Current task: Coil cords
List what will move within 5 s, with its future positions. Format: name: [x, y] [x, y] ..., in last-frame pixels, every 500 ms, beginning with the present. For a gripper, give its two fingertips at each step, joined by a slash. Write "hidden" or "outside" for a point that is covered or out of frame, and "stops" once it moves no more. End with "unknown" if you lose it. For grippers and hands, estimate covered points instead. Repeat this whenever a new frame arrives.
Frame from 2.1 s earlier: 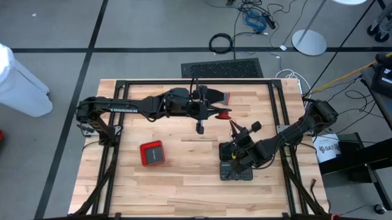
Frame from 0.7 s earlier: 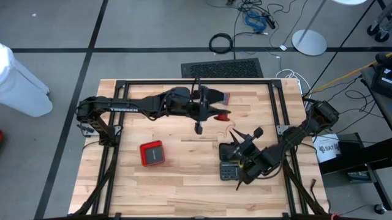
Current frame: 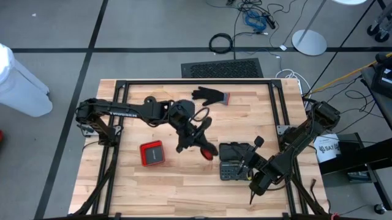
black spool of red wire: [208, 153] [205, 158] [220, 124] [224, 107] [223, 109] [223, 111] [223, 113] [222, 115] [223, 117] stops
robot's left gripper: [211, 149]/[211, 149] [207, 156]/[207, 156] [222, 124]/[222, 124] [223, 99]/[223, 99] [222, 104]/[222, 104] [222, 107]/[222, 107] [222, 108]/[222, 108] [223, 110]/[223, 110] [223, 113]/[223, 113] stops
robot's right gripper: [232, 146]/[234, 144] [232, 150]/[233, 148] [227, 151]/[228, 149] [229, 138]/[231, 136] [228, 129]/[230, 127] [229, 128]/[231, 126] [229, 129]/[231, 127] [230, 128]/[232, 126] [231, 125]/[231, 124] [230, 124]/[231, 123] [228, 127]/[230, 125]

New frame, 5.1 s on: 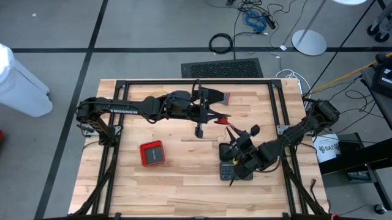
black spool of red wire: [222, 120] [221, 122] [223, 122] [229, 121] [236, 122] [239, 119] [239, 114] [238, 117] [233, 120] [234, 121] [236, 118]
robot's left gripper: [222, 114]/[222, 114] [221, 117]/[221, 117] [222, 118]/[222, 118] [233, 116]/[233, 116] [238, 116]/[238, 116] [239, 116]/[239, 116] [239, 110]/[239, 110] [237, 113]/[237, 113] [234, 116]/[234, 116] stops
robot's right gripper: [227, 127]/[230, 126] [227, 129]/[230, 127] [228, 128]/[230, 127] [229, 121]/[229, 121] [230, 119]/[230, 119] [229, 119]/[229, 119] [228, 117]/[228, 117] [226, 118]/[226, 118] [237, 125]/[237, 125] [246, 124]/[246, 124] [249, 124]/[249, 124]

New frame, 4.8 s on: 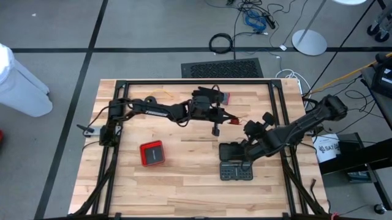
black spool of red wire: [235, 121] [238, 112] [239, 109] [237, 110] [235, 109] [235, 101] [234, 102] [234, 104] [233, 107] stops
robot's left gripper: [235, 117]/[235, 117] [238, 109]/[238, 109] [239, 104]/[239, 104] [236, 106]/[236, 106] [234, 105]/[234, 105] [232, 98]/[232, 98] [232, 96]/[232, 96] [232, 100]/[232, 100] [233, 105]/[233, 105] stops
robot's right gripper: [249, 124]/[249, 124] [242, 120]/[242, 120] [233, 114]/[233, 114] [232, 110]/[232, 110] [230, 108]/[230, 108] [235, 104]/[235, 104] [233, 105]/[233, 105] [230, 106]/[230, 106] [225, 109]/[225, 109] [224, 109]/[224, 109] [219, 108]/[219, 108]

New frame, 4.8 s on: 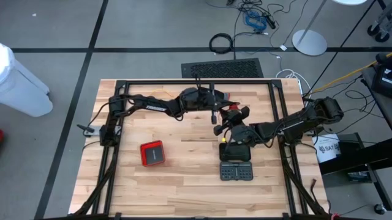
black spool of red wire: [233, 107] [231, 110] [227, 114] [225, 116] [222, 116] [221, 114] [223, 110] [224, 106] [225, 103] [224, 104] [225, 107]
robot's left gripper: [232, 105]/[232, 105] [230, 107]/[230, 107] [228, 110]/[228, 110] [225, 110]/[225, 110] [222, 113]/[222, 113] [222, 107]/[222, 107] [223, 91]/[223, 91] [224, 94]/[224, 94] [224, 97]/[224, 97] [223, 99]/[223, 99] [224, 102]/[224, 102]
robot's right gripper: [220, 108]/[220, 108] [220, 109]/[220, 109] [224, 114]/[224, 114] [234, 118]/[234, 118] [237, 119]/[237, 118] [240, 129]/[241, 128] [240, 119]/[243, 116] [241, 114]/[245, 112] [241, 116]/[243, 115] [241, 118]/[242, 117] [241, 119]/[242, 118]

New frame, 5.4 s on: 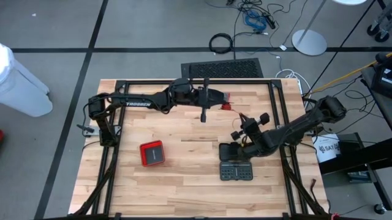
black spool of red wire: [226, 106] [230, 108] [233, 105] [233, 100] [232, 103] [229, 108] [225, 112] [227, 111] [229, 108] [226, 110] [224, 111]
robot's left gripper: [225, 102]/[225, 102] [231, 104]/[231, 104] [232, 101]/[232, 101] [231, 95]/[231, 95] [230, 100]/[230, 100] [229, 104]/[229, 104] [224, 111]/[224, 111] [226, 109]/[226, 109] [230, 100]/[230, 100] [228, 104]/[228, 104] [224, 111]/[224, 111]
robot's right gripper: [240, 114]/[240, 114] [228, 108]/[228, 108] [228, 107]/[228, 107] [226, 106]/[226, 106] [221, 106]/[221, 106] [228, 105]/[228, 105] [234, 111]/[234, 111] [234, 109]/[234, 109] [230, 111]/[231, 110] [222, 118]/[225, 116] [220, 123]/[222, 121]

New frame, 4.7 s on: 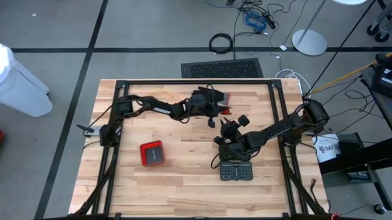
black spool of red wire: [225, 111] [223, 111] [220, 111] [217, 113] hidden [197, 112] stops
robot's left gripper: [226, 107]/[226, 107] [223, 111]/[223, 111] [219, 113]/[218, 114] [217, 117]/[215, 122] [217, 120]/[215, 129] [198, 113]/[196, 122] [191, 112]/[190, 122] [174, 103]/[176, 113] [161, 102]/[166, 111] [154, 105]/[159, 113] [158, 110]/[158, 110]
robot's right gripper: [221, 120]/[224, 118] [220, 124]/[222, 123] [222, 129]/[224, 126] [228, 128]/[230, 126] [230, 129]/[232, 127] [230, 134]/[232, 131] [230, 136]/[232, 133] [232, 133]/[234, 131] [234, 128]/[236, 126] stops

